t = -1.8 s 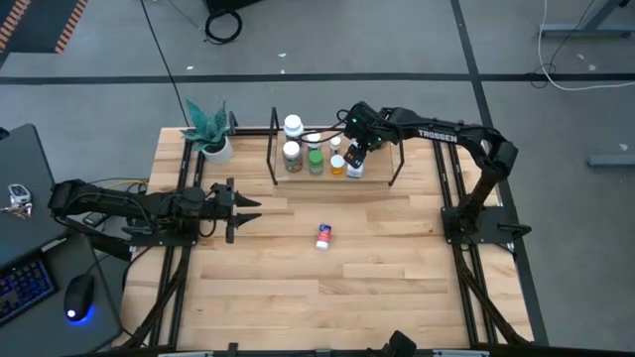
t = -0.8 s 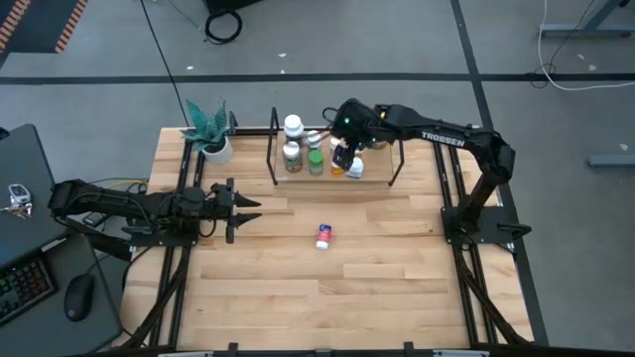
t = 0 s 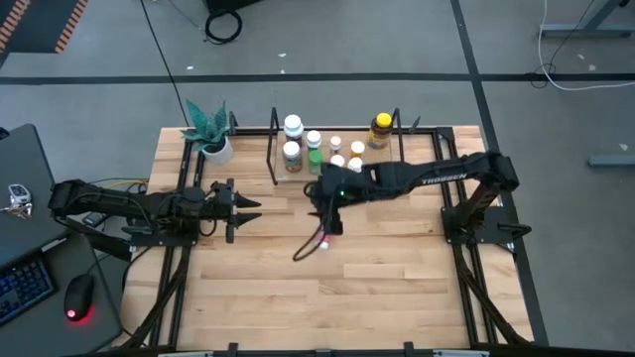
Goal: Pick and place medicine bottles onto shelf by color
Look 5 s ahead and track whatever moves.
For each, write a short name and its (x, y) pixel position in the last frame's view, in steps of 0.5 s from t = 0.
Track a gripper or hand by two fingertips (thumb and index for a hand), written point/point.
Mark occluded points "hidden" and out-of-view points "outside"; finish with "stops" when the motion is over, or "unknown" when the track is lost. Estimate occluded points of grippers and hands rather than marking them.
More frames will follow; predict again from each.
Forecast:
robot's right gripper: (309, 213)/(309, 194) (306, 239)/(304, 221) (303, 256)/(297, 238) (308, 263)/(301, 246) (311, 265)/(304, 247) (326, 254)/(317, 241) (330, 247)/(318, 238) (334, 236)/(323, 227) (345, 225)/(339, 212) (333, 229)/(336, 214) (321, 239)/(327, 223)

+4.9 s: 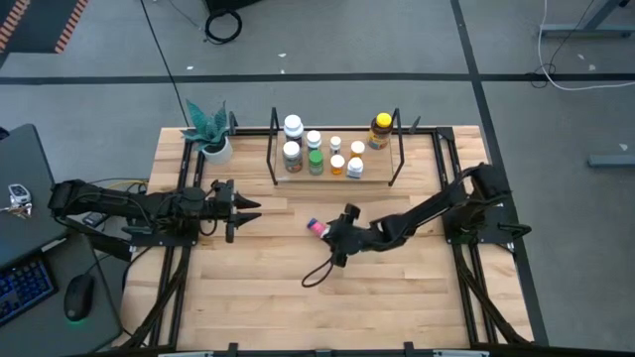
pink medicine bottle with white cap: (319, 228) (319, 228) (319, 227) (319, 226) (319, 224) (320, 219) (322, 212) (320, 203) (321, 193) (326, 173) (334, 152)
robot's right gripper: (322, 238)/(327, 223) (319, 239)/(326, 222) (321, 237)/(328, 220) (324, 235)/(329, 221) (324, 232)/(327, 221) (326, 229)/(330, 217) (329, 221)/(332, 209) (328, 210)/(331, 198) (330, 200)/(332, 187) (335, 180)/(338, 167) (339, 162)/(343, 150)

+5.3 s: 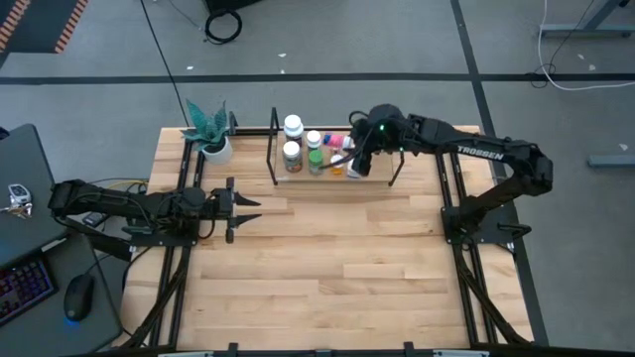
pink medicine bottle with white cap: (338, 141) (339, 130) (363, 139) (378, 154) hidden (400, 228) (399, 234) (397, 240) stops
robot's right gripper: (344, 150)/(348, 138) (344, 133)/(349, 122) (368, 144)/(372, 133) (385, 165)/(390, 155) (381, 199)/(386, 190) (405, 234)/(411, 225) (404, 246)/(411, 237) (397, 246)/(404, 237) (394, 246)/(401, 237) (396, 246)/(403, 236) (400, 245)/(408, 235)

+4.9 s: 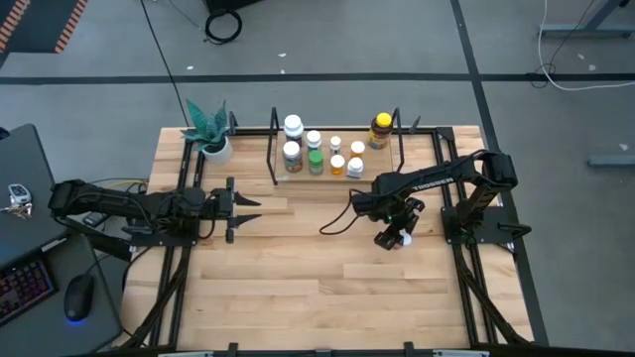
robot's right gripper: (402, 245)/(409, 236) (398, 242)/(406, 231) (395, 239)/(404, 225) (392, 238)/(400, 223) (397, 241)/(404, 226) (399, 239)/(403, 228) (386, 206)/(391, 195) (365, 174)/(370, 163) (363, 156)/(367, 145) (370, 170)/(374, 160) (386, 173)/(390, 163)

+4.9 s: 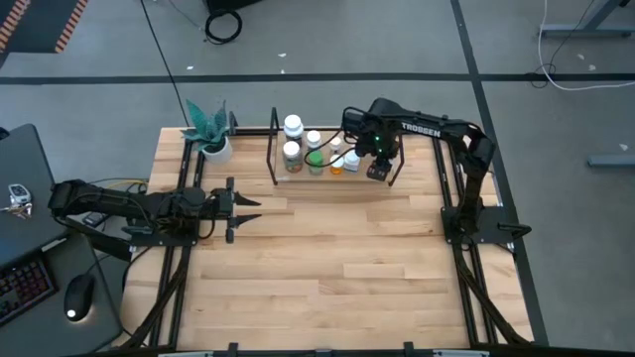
robot's left gripper: (262, 205)/(262, 215) (262, 205)/(262, 215) (262, 205)/(262, 215) (262, 205)/(262, 215) (262, 205)/(262, 215) (262, 205)/(262, 215) (261, 199)/(261, 209) (243, 189)/(244, 198) (246, 194)/(247, 203) stops
robot's right gripper: (385, 172)/(389, 162) (386, 173)/(388, 162) (386, 173)/(387, 162) (383, 174)/(384, 159) (377, 166)/(380, 149) (368, 155)/(375, 137) (385, 170)/(391, 152) (394, 180)/(398, 164) stops

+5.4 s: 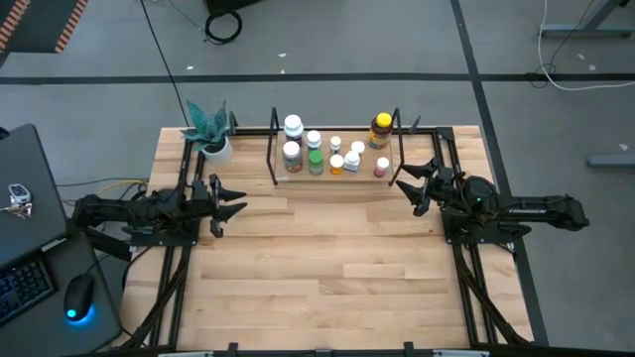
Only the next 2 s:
human hand: outside outside outside (44, 319)/(55, 288) (61, 302)/(72, 282)

